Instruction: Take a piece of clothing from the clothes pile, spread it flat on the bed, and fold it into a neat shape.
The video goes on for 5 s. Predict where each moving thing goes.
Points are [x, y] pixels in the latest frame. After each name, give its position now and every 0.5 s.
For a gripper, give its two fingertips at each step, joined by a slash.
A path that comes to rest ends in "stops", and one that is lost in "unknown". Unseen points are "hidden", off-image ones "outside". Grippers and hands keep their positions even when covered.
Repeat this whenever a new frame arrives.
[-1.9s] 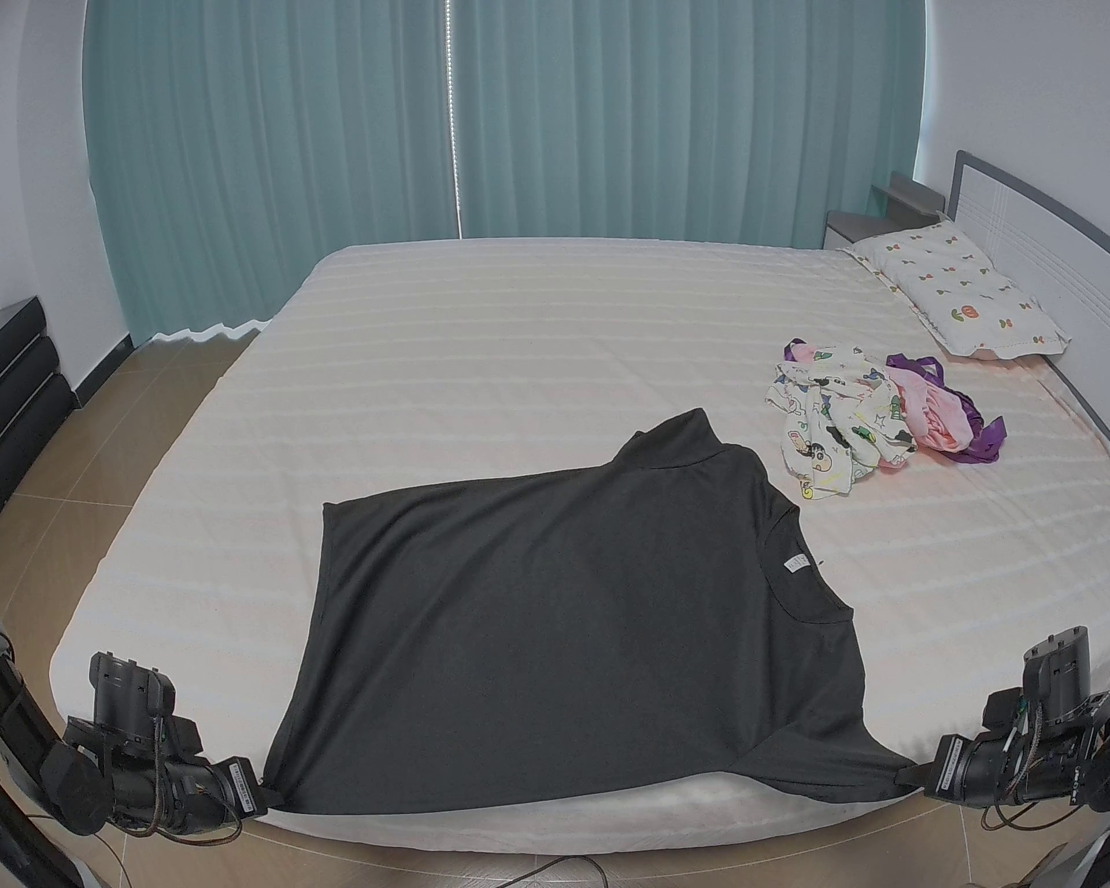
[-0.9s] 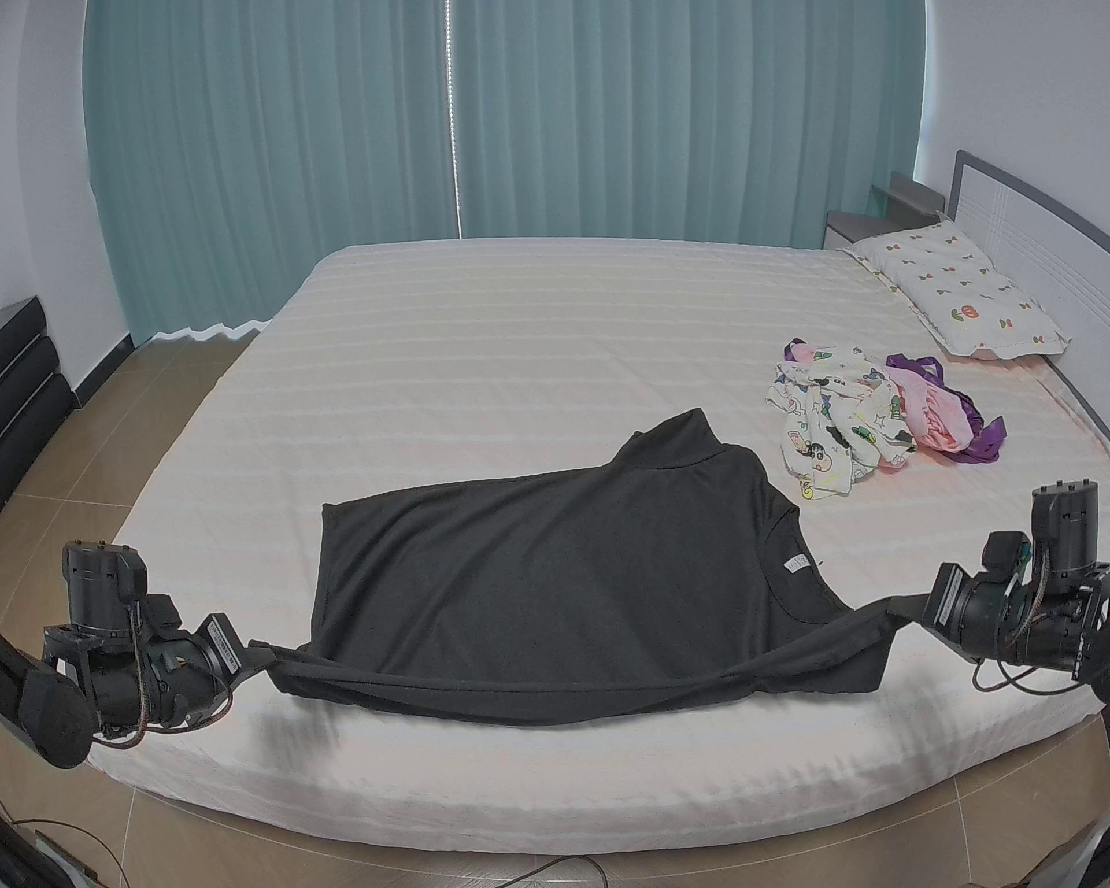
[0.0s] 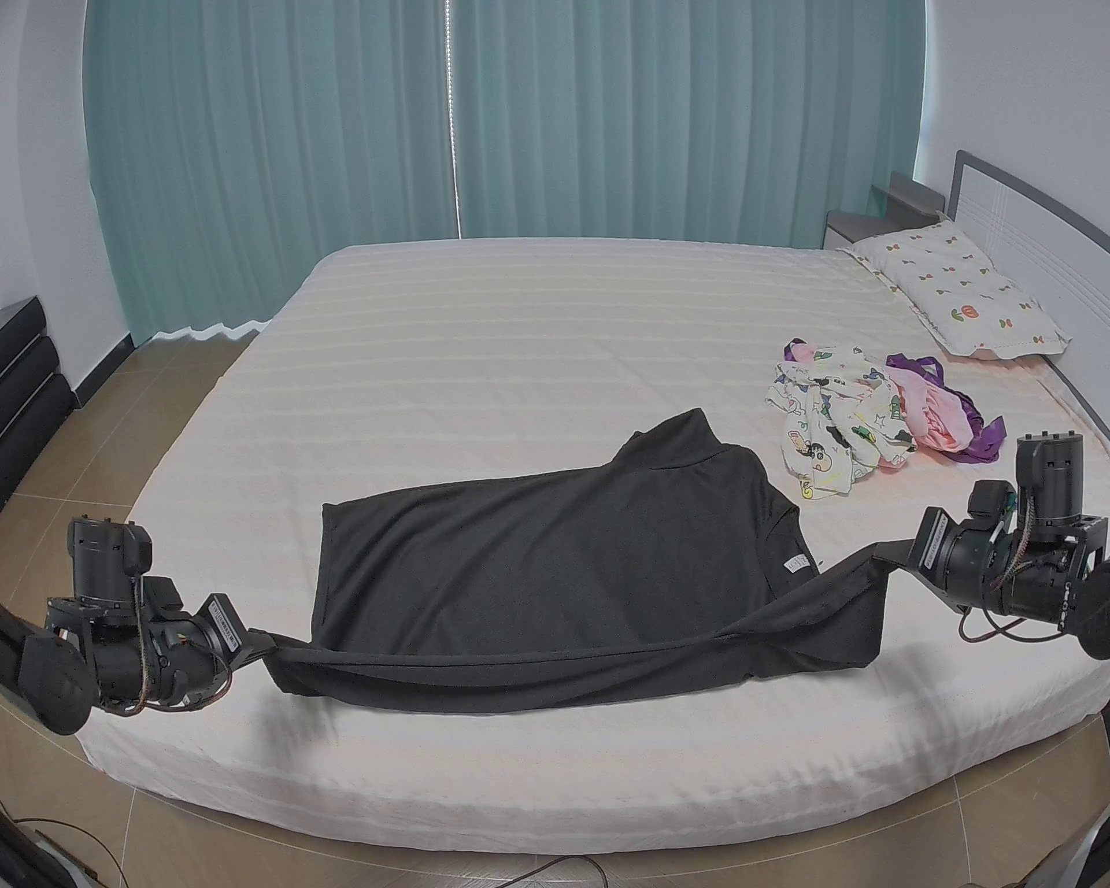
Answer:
black T-shirt: [578, 584] [578, 583] [577, 583] [576, 583] [576, 583] [577, 584] [578, 592] [579, 610] [579, 632] [579, 642] [579, 642]
robot's left gripper: [270, 647]/[273, 644] [296, 617]/[299, 614] [317, 613]/[320, 610] [306, 638]/[342, 592] [277, 647]/[318, 587] [276, 685]/[317, 622] [287, 689]/[324, 625] stops
robot's right gripper: [881, 546]/[883, 549] [847, 528]/[850, 530] [826, 534]/[829, 537] [823, 541]/[826, 543] [830, 575]/[833, 578] [830, 629]/[865, 653] [819, 590]/[868, 634] [818, 593]/[859, 642] [807, 622]/[847, 670] [808, 643]/[851, 684] [807, 655]/[852, 693]

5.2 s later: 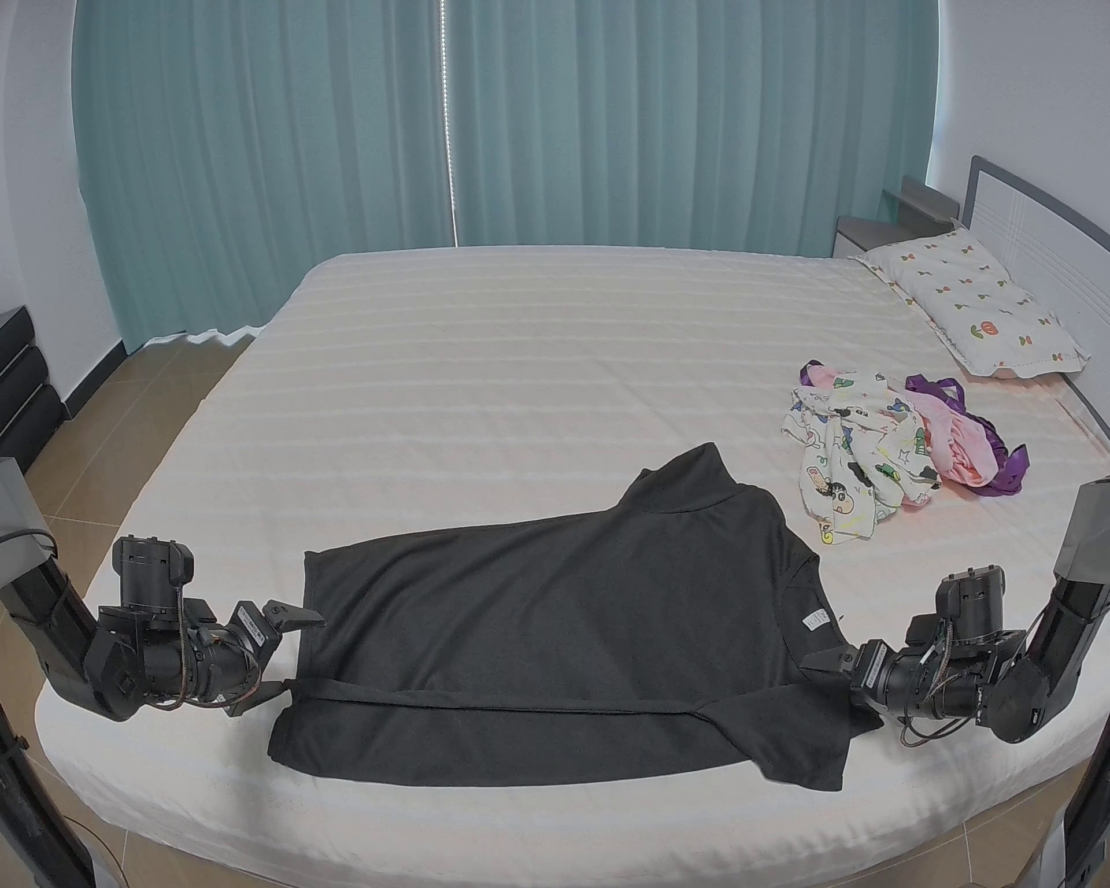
robot's left gripper: [285, 685]/[321, 621] [285, 683]/[321, 619] [287, 686]/[323, 623] [291, 695]/[328, 632] [294, 698]/[330, 634] stops
robot's right gripper: [806, 659]/[852, 695] [820, 661]/[840, 677] [841, 632]/[843, 634] [839, 627]/[840, 630] [848, 582]/[867, 639] [752, 663]/[794, 706] [711, 738]/[769, 763] [719, 717]/[782, 742] [722, 670]/[781, 697] [721, 675]/[778, 702] [707, 731]/[766, 747]

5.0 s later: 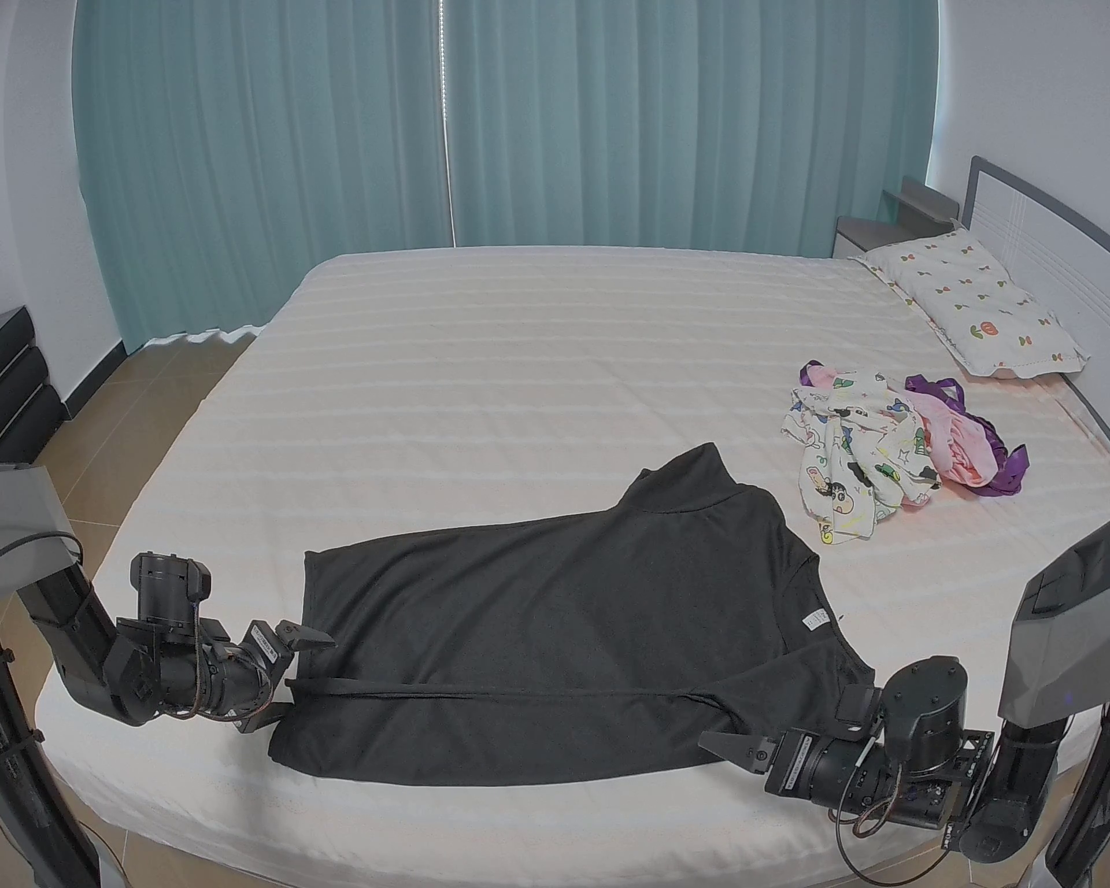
robot's left gripper: [296, 706]/[332, 643] [297, 706]/[333, 643] [296, 707]/[332, 644] [297, 707]/[333, 644] [296, 706]/[332, 644] [296, 707]/[332, 644] [294, 700]/[329, 636] [319, 704]/[361, 640] [331, 685]/[372, 622] [317, 659]/[341, 589] [277, 666]/[302, 599]
robot's right gripper: [707, 731]/[766, 747] [765, 673]/[815, 702] [810, 621]/[850, 661] [801, 628]/[840, 667] [824, 650]/[827, 653] [836, 636]/[838, 638] [819, 615]/[854, 658] [823, 611]/[857, 654] [823, 611]/[858, 654] [823, 612]/[859, 655] [841, 606]/[878, 646]

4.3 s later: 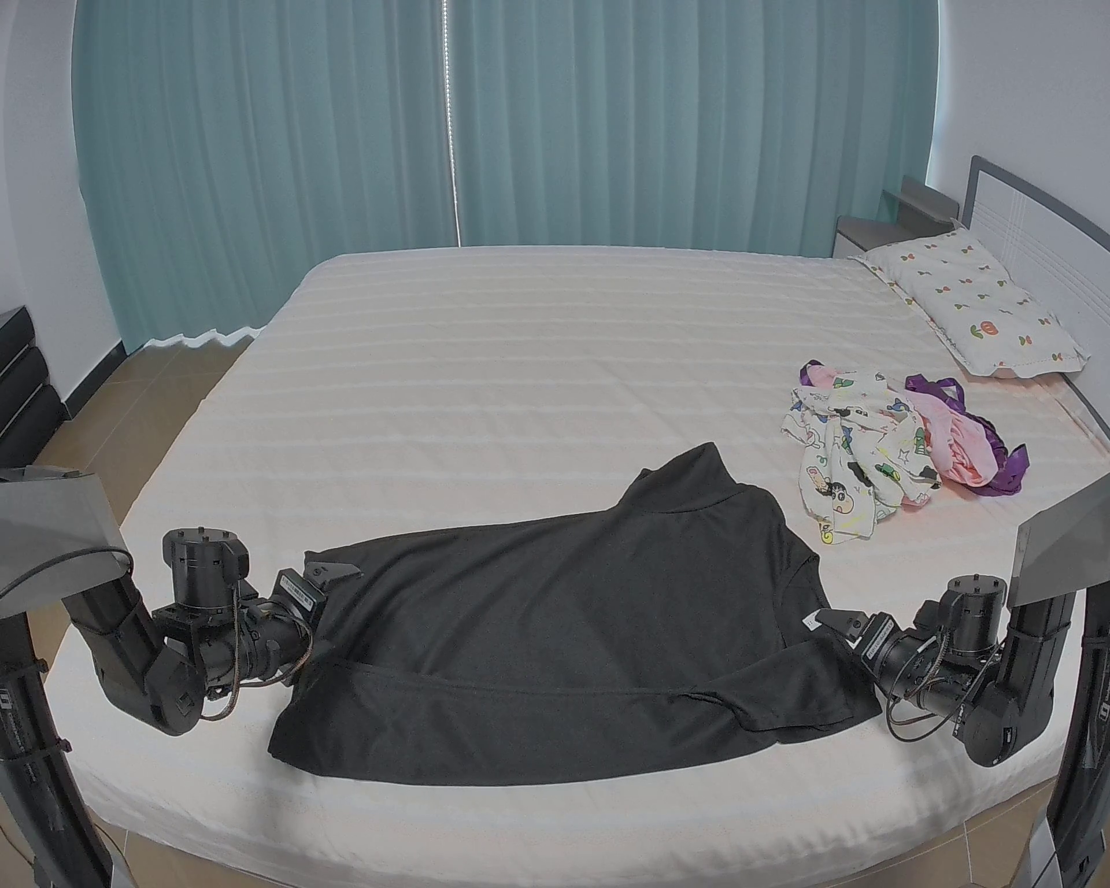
black T-shirt: [579, 638] [579, 639] [579, 640] [579, 663] [579, 663] [579, 659] stops
robot's left gripper: [329, 644]/[356, 574] [289, 666]/[313, 598] [274, 665]/[296, 597] [273, 668]/[295, 600] [278, 640]/[300, 573] [280, 563]/[321, 514] [295, 588]/[342, 547] [307, 578]/[342, 548] [303, 555]/[305, 552] stops
robot's right gripper: [822, 611]/[857, 654] [835, 608]/[871, 649] [844, 601]/[881, 642] [842, 603]/[878, 643] [840, 607]/[877, 647] [839, 609]/[876, 649] [835, 613]/[873, 652] [830, 609]/[868, 648] [797, 537]/[841, 571] [743, 457]/[798, 484] [721, 479]/[776, 500]

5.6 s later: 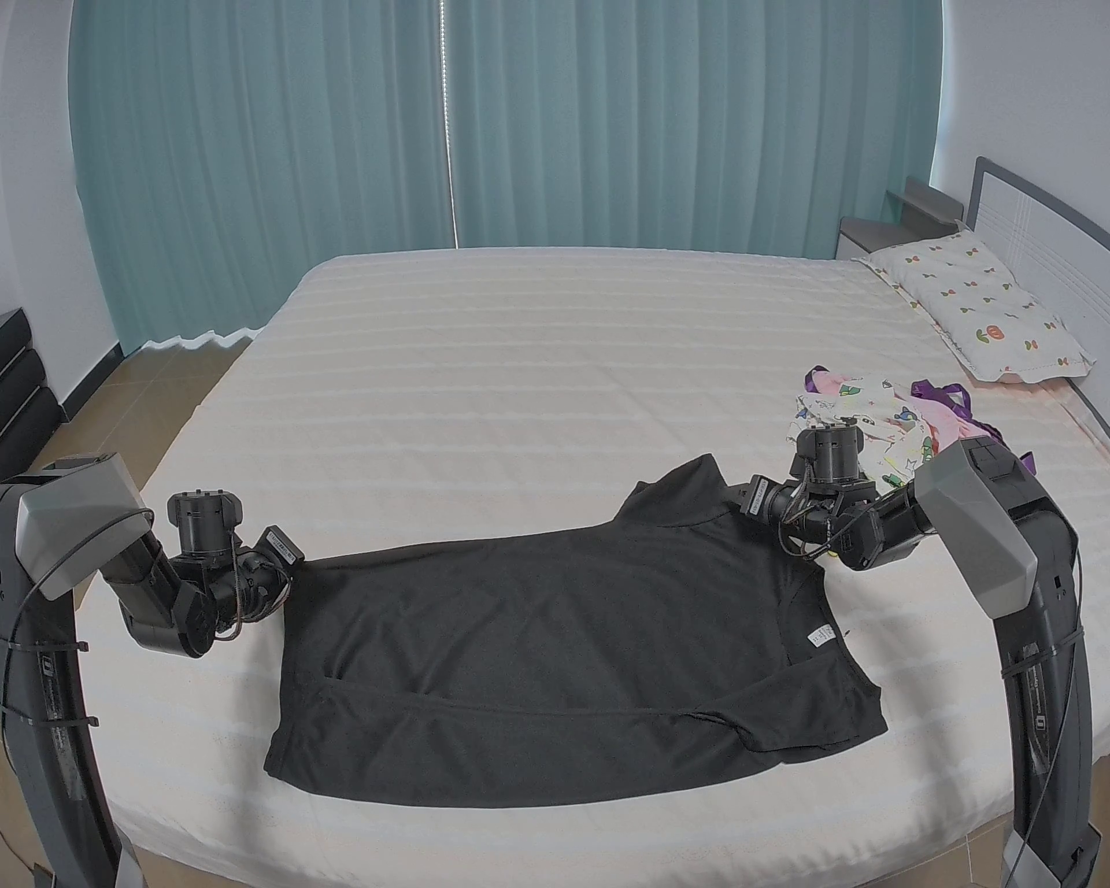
black T-shirt: [574, 652] [572, 649] [565, 638] [565, 638] [561, 632] [561, 643] [567, 673] [574, 695] stops
robot's left gripper: [300, 561]/[302, 557] [297, 552]/[299, 549] [283, 527]/[285, 523] [278, 529]/[280, 525] [261, 521]/[263, 518] [255, 535]/[258, 532] [256, 591]/[259, 588] [266, 672]/[269, 670] [254, 723]/[307, 688] [254, 676]/[282, 610] [280, 668]/[306, 599]
robot's right gripper: [729, 488]/[766, 505] [764, 485]/[767, 487] [773, 468]/[776, 469] [783, 465]/[786, 467] [798, 460]/[801, 462] [805, 476]/[808, 478] [830, 538]/[833, 540] [832, 604]/[835, 606] [808, 620]/[854, 645] [805, 578]/[851, 610] [762, 595]/[810, 624]

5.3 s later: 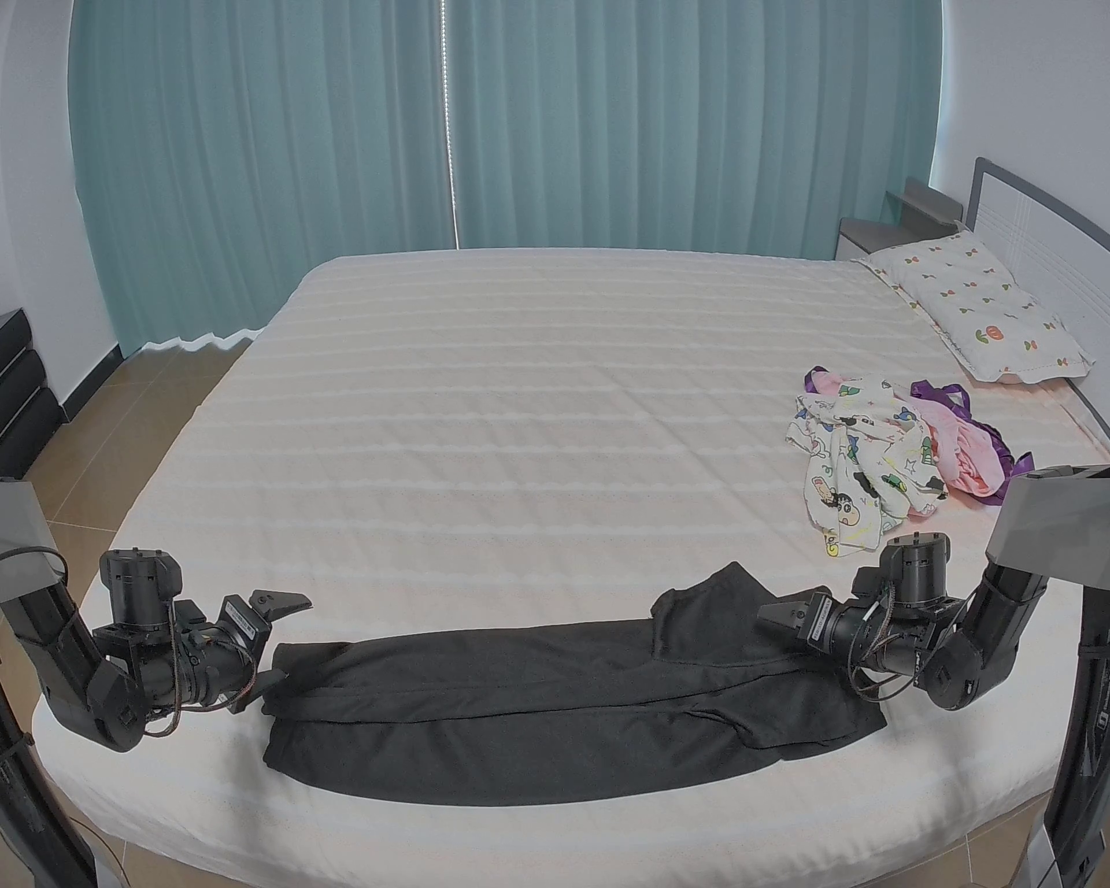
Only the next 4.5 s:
robot's left gripper: [282, 671]/[308, 602] [283, 671]/[309, 603] [280, 674]/[307, 605] [275, 698]/[314, 636] [285, 712]/[334, 657] [304, 707]/[316, 695] [302, 679]/[305, 676] stops
robot's right gripper: [763, 607]/[801, 628] [800, 638]/[803, 639] [797, 631]/[824, 647] [814, 602]/[850, 654] [802, 621]/[840, 672] [787, 637]/[827, 687] [772, 646]/[811, 699] [771, 632]/[810, 688] [777, 623]/[815, 681] [782, 622]/[819, 680]

